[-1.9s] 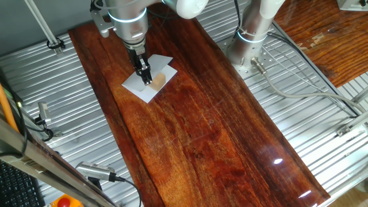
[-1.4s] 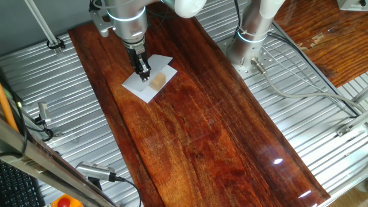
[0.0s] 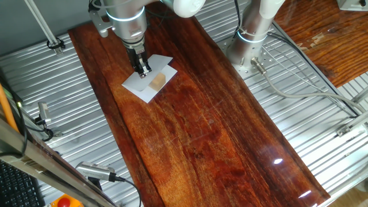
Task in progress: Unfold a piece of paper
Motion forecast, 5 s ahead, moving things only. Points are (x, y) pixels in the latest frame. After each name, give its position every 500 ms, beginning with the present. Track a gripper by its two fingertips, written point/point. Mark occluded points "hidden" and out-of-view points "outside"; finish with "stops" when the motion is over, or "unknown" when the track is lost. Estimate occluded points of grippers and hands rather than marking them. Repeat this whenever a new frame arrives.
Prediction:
gripper: (142, 76)/(142, 76) (142, 76)/(142, 76) (142, 76)/(142, 76) (142, 76)/(142, 76) (142, 76)/(142, 76) (142, 76)/(142, 76) (142, 76)/(142, 76) (142, 81)/(142, 81) (142, 82)/(142, 82) (142, 82)/(142, 82) (148, 86)/(148, 86)

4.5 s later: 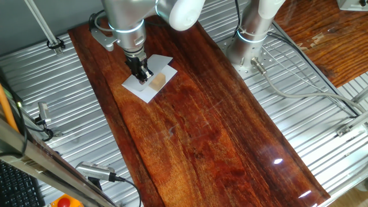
white sheet of paper: (149, 78) (149, 78) (149, 78) (149, 77) (148, 77) (146, 75) (145, 74) (144, 71) (141, 68) (139, 66) (138, 67)
gripper: (142, 82)/(142, 82) (148, 86)/(148, 86) (151, 89)/(151, 89) (149, 90)/(149, 90) (145, 80)/(145, 80) (139, 71)/(139, 71) (138, 68)/(138, 68) (136, 67)/(136, 67) (129, 55)/(129, 55) stops

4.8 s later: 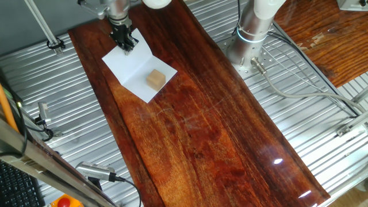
gripper: (127, 54)/(127, 54) (126, 54)/(126, 54) (127, 58)/(127, 58) (127, 58)/(127, 58) (127, 58)/(127, 58) stops

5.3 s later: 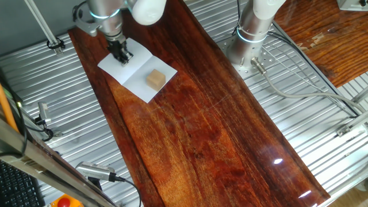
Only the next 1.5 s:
gripper: (124, 65)/(124, 65) (117, 74)/(117, 74) stops

